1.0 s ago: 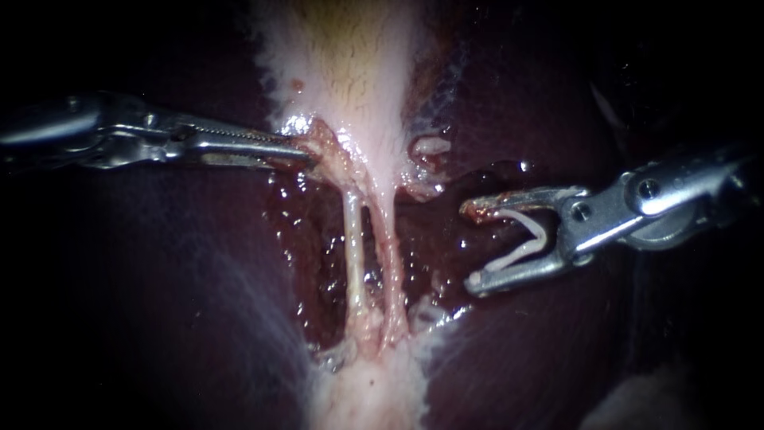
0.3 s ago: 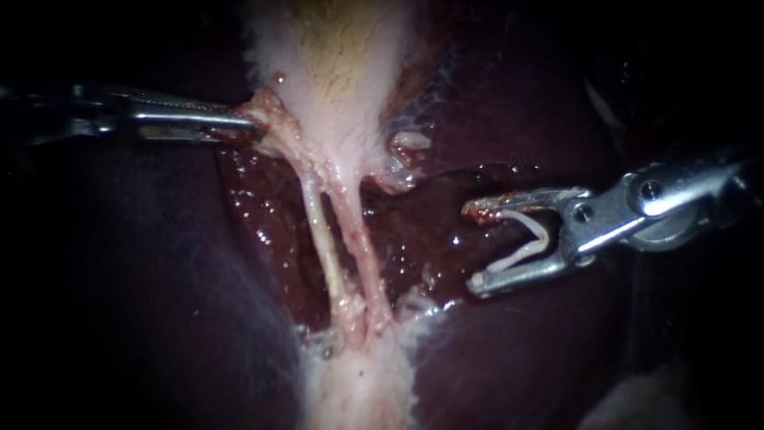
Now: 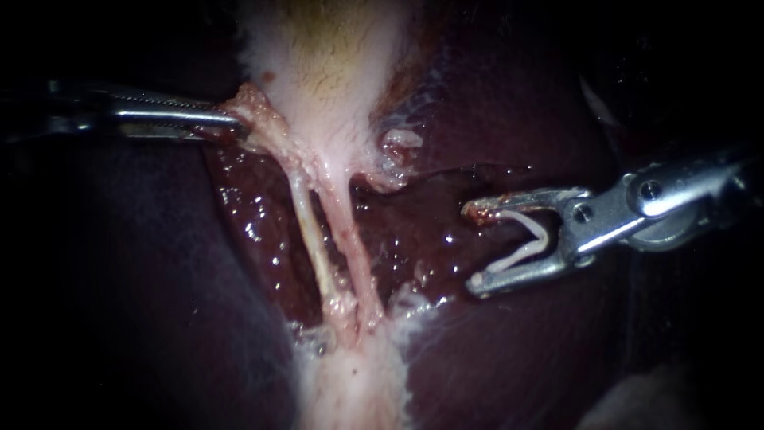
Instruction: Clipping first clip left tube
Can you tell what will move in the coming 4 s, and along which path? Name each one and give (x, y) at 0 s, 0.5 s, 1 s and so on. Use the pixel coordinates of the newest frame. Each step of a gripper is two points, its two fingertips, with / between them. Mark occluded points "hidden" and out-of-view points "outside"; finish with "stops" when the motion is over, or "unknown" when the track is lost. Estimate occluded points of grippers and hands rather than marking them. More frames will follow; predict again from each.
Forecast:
white surgical clip: (522, 242) (458, 244) (389, 268) (375, 275) (361, 285) (339, 315) (322, 351) (315, 354) (306, 348)
gallbladder with two tubes: (327, 127) (328, 129) (328, 129) (328, 130) (328, 131) (327, 134) (325, 142) stops
left gripper: (247, 122)/(243, 135) (252, 134)/(248, 146) (252, 136)/(248, 148) (252, 140)/(248, 150) (253, 142)/(250, 153) stops
right gripper: (466, 210)/(470, 285) (408, 209)/(403, 281) (349, 236)/(338, 302) (340, 250)/(329, 310) (322, 262)/(318, 324) (289, 291)/(296, 355) (269, 326)/(281, 391) (263, 334)/(272, 386) (267, 342)/(270, 358)

